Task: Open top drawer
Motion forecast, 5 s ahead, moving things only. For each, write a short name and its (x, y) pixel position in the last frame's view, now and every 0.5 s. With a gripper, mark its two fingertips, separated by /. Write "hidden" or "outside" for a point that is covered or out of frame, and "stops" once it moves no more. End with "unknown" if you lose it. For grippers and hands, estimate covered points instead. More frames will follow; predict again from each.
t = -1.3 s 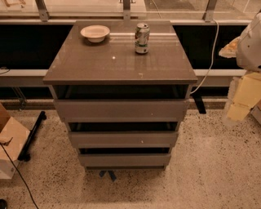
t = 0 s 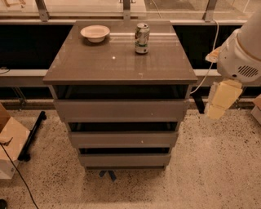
robot gripper with yellow fingers: (206, 58)/(209, 122) (199, 65)/(201, 123) (193, 71)/(195, 125) (194, 75)/(196, 121) (194, 77)/(194, 122) (185, 85)/(184, 130) (176, 92)/(172, 138) (169, 93)/(163, 135) (163, 93)/(157, 132) (158, 92)/(153, 129) (157, 91)/(152, 126)

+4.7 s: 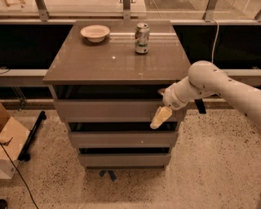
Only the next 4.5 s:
grey top drawer: (122, 105) (122, 106) (122, 106) (121, 111) (121, 116) (121, 119) (121, 121) (120, 125) (120, 129) (120, 131)
robot gripper with yellow fingers: (158, 91)/(153, 128) (156, 92)/(152, 125) (156, 96)/(154, 123) (157, 106)/(156, 127) (157, 117)/(159, 132) (158, 123)/(160, 136) (163, 126)/(166, 158) (168, 132)/(173, 182) (170, 140)/(175, 191) (170, 142)/(176, 193)

